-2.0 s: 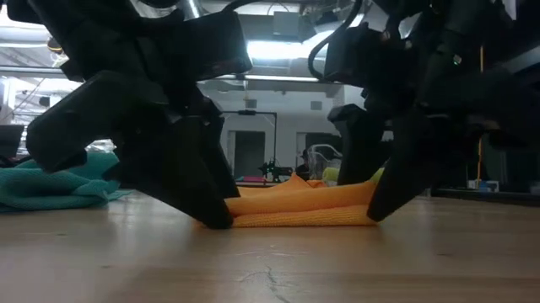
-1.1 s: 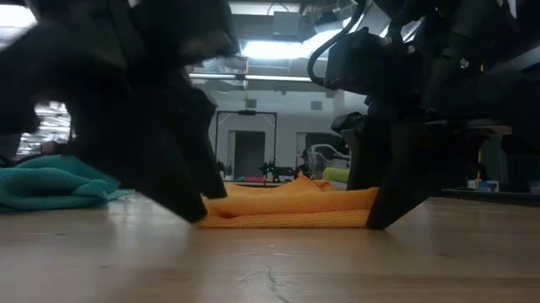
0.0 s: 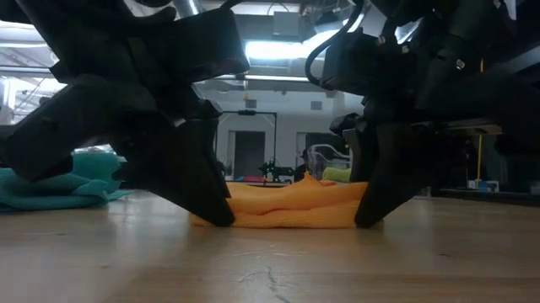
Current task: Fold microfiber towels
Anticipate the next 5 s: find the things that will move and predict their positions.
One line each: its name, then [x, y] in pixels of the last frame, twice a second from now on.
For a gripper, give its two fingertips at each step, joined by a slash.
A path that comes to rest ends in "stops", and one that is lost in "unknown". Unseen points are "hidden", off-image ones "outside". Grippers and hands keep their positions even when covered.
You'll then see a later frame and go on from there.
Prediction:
orange microfiber towel: [286, 205] [279, 205] [277, 178] [277, 159] [282, 159] [283, 166] [285, 173] [300, 175] [303, 182] [308, 187] [314, 192]
robot's left gripper: [223, 230]/[220, 236] [216, 221]/[216, 221] [207, 169]/[207, 169] [209, 91]/[209, 91] [220, 104]/[220, 104] [224, 131]/[224, 131] [228, 138]/[228, 138] [239, 163]/[239, 163] [249, 162]/[249, 162] [257, 151]/[260, 154] [233, 159]/[235, 159]
robot's right gripper: [366, 241]/[354, 233] [355, 227]/[353, 226] [347, 168]/[346, 168] [358, 129]/[357, 129] [336, 129]/[336, 129] [337, 144]/[337, 144] [328, 152]/[328, 151] [337, 152]/[338, 152] [334, 157]/[341, 152] [349, 161]/[355, 151] [336, 158]/[344, 150]

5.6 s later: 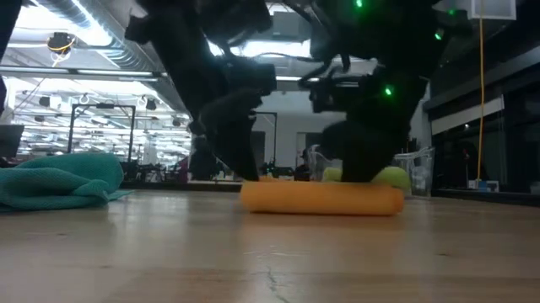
orange microfiber towel: [321, 197] [324, 196] [325, 196] [345, 195] [366, 193] stops
robot's left gripper: [248, 178]/[252, 180] [250, 200]/[254, 204] [261, 164]/[265, 166] [261, 168]/[265, 169] [261, 168]/[265, 169] [260, 168]/[265, 169] [258, 169]/[263, 171] [275, 163]/[280, 163] [316, 155]/[320, 153] [314, 161]/[319, 159] [315, 161]/[320, 158]
robot's right gripper: [342, 196]/[351, 188] [350, 205]/[358, 196] [349, 184]/[357, 174] [381, 182]/[389, 171] [402, 174]/[411, 161] [391, 165]/[400, 152] [433, 163]/[434, 149] [513, 164]/[486, 146] [465, 153]/[446, 135] [409, 174]/[392, 150] [403, 231]/[376, 188]

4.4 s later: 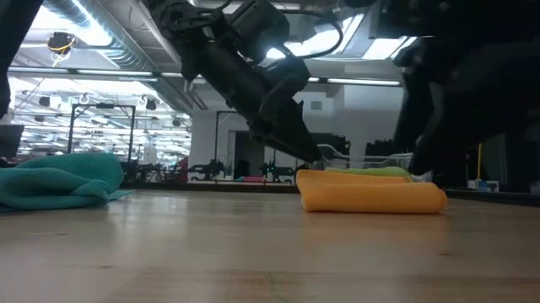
orange microfiber towel: [370, 193] [370, 193] [369, 193] [365, 192] [360, 190] [361, 188] [389, 187] [407, 171] [395, 140] [378, 106] [367, 118]
robot's left gripper: [315, 160]/[320, 158] [315, 161]/[320, 158] [314, 162]/[319, 159] [313, 163]/[318, 161] [278, 182]/[283, 180] [212, 158]/[219, 160] [171, 124]/[176, 125] [135, 110]/[138, 108] [121, 100]/[124, 97] [125, 98]/[128, 94] [129, 96]/[132, 93]
robot's right gripper: [420, 172]/[403, 151] [410, 224]/[380, 184] [382, 229]/[365, 188] [364, 229]/[357, 195] [354, 222]/[358, 204] [357, 218]/[358, 211] [380, 206]/[380, 205] [399, 164]/[399, 162] [369, 107]/[369, 106] [365, 78]/[365, 77] [378, 123]/[378, 122]

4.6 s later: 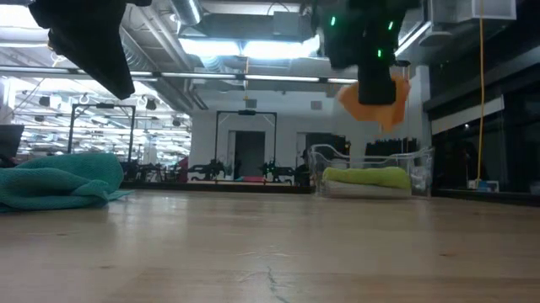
orange microfiber towel: [375, 99] [365, 123] [355, 146] [353, 153] [352, 156] [351, 158] [351, 158] [351, 158] [352, 161] stops
clear plastic bin: [372, 172] [366, 170] [360, 168] stops
lime green folded towel: [367, 177] [361, 176] [355, 174] [354, 175] [354, 176] [354, 178] stops
light grey folded towel: [367, 190] [361, 189] [355, 188] stops
robot's left gripper: [126, 98]/[129, 94] [129, 96]/[133, 93] [137, 99]/[141, 97] [140, 101]/[144, 98] [140, 101]/[144, 98] [141, 100]/[145, 98] [141, 100]/[145, 98] [141, 100]/[145, 98] [145, 98]/[149, 96] stops
robot's right gripper: [368, 83]/[368, 82] [374, 132]/[373, 131] [350, 154]/[350, 153] [348, 146]/[348, 145] [341, 149]/[341, 148] [344, 158]/[342, 153] [345, 147]/[340, 136] [344, 125]/[349, 118] [340, 143]/[348, 143] [340, 152]/[347, 152] [328, 148]/[336, 148]

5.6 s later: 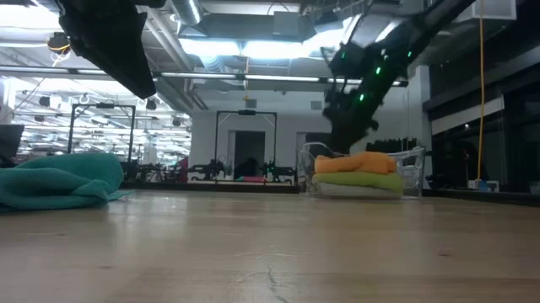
robot's left gripper: [147, 97]/[152, 95] [148, 97]/[153, 95] [148, 97]/[153, 95] [150, 96]/[155, 94] [151, 95]/[156, 93] [153, 94]/[158, 92] [151, 95]/[155, 92] [59, 92]/[49, 84] outside outside outside
robot's right gripper: [329, 159]/[338, 158] [331, 104]/[338, 111] [380, 130]/[388, 130] [379, 126]/[386, 126] [379, 126]/[386, 126] [379, 126]/[386, 126] [333, 76]/[338, 84] [319, 55]/[320, 77] [307, 127]/[312, 141] [305, 142]/[310, 154] [305, 142]/[310, 154]

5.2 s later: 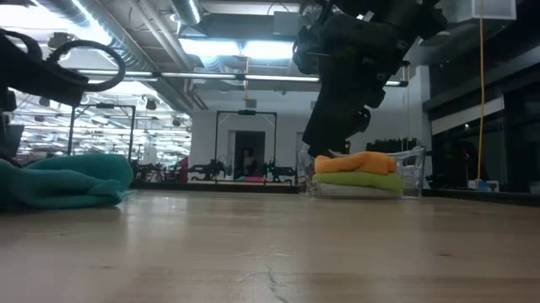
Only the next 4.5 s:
teal microfiber towel: [62, 183] [99, 168] [136, 154] [158, 144] [158, 144] [161, 144] [173, 150] [186, 157] [278, 151] [304, 91]
robot's left gripper: outside [85, 92]/[85, 92] [154, 30]/[154, 30] [172, 32]/[172, 32] [173, 31]/[173, 31] [179, 27]/[179, 27] [182, 25]/[182, 25] [179, 23]/[179, 22] [181, 17]/[182, 14] [186, 12]/[188, 8]
robot's right gripper: [305, 142]/[310, 154] [309, 139]/[307, 151] [303, 71]/[285, 101] [257, 155]/[255, 159] [238, 160]/[239, 162] [235, 163]/[237, 164] [235, 163]/[237, 164] [276, 179]/[277, 178] [309, 56]/[309, 56] outside

